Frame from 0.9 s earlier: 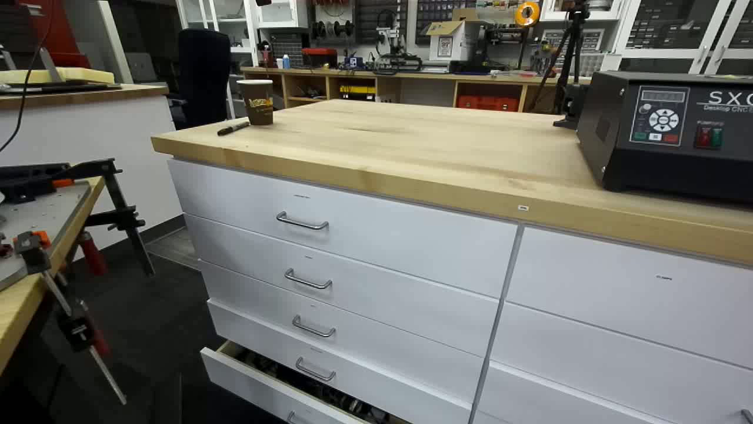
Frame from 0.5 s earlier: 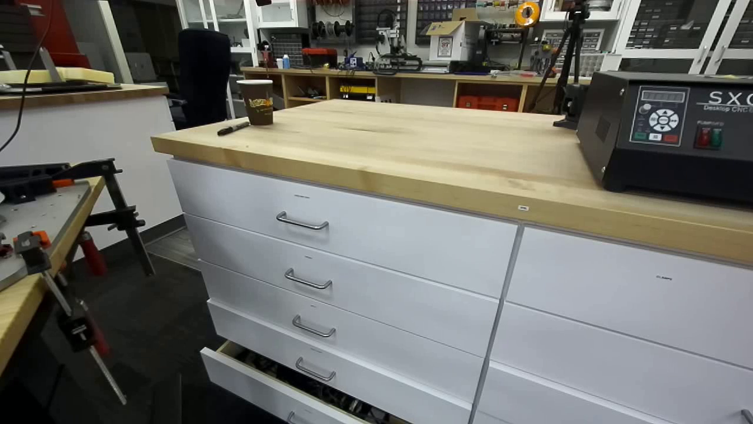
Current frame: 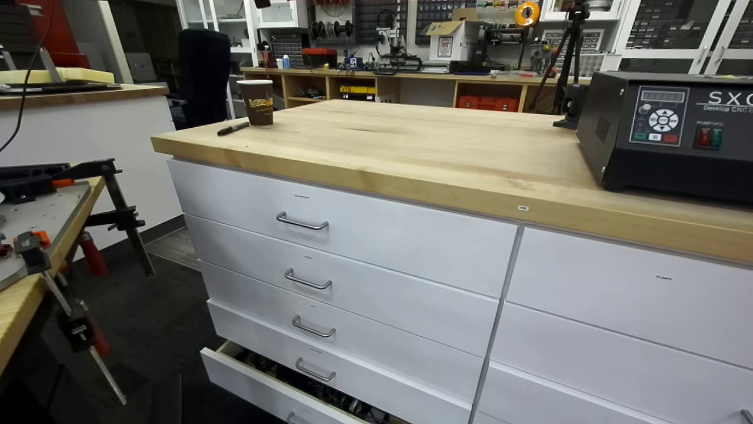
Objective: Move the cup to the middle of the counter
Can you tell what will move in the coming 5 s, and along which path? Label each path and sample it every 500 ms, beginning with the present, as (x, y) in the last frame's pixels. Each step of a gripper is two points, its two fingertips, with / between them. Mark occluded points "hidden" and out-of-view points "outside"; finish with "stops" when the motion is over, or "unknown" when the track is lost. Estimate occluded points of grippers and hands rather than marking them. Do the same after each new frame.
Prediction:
brown paper cup: (258, 101) (258, 101) (258, 101) (258, 101) (258, 101) (258, 101) (258, 101) (258, 101) (260, 99) (263, 95) (287, 89)
black robot gripper: outside (260, 26)/(293, 22) (255, 36)/(289, 32) (249, 51)/(283, 49) (245, 60)/(278, 61) (250, 65)/(276, 66) (253, 73)/(273, 74) (255, 81)/(269, 83) (259, 83)/(269, 85) (266, 81)/(272, 82) (292, 75)/(296, 77)

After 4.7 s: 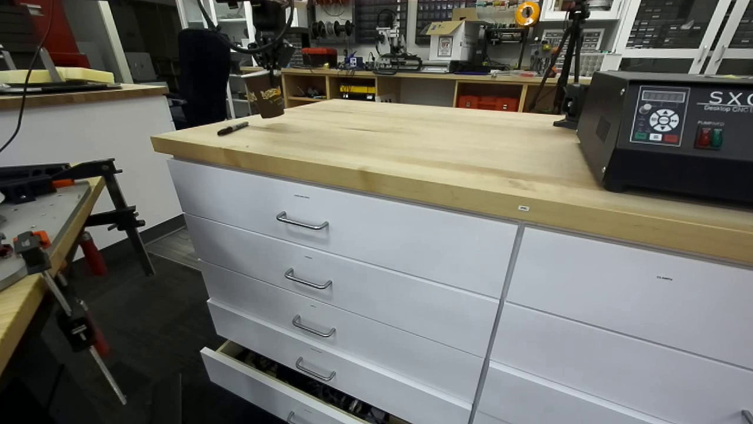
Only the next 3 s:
brown paper cup: (265, 94) (298, 86) (332, 77) (357, 79) (361, 97) (361, 111) (361, 118)
black robot gripper: (268, 80)/(273, 81) (303, 73)/(308, 74) (338, 65)/(343, 67) (364, 67)/(369, 70) (369, 87)/(374, 89) (369, 97)/(380, 99) (369, 99)/(388, 100)

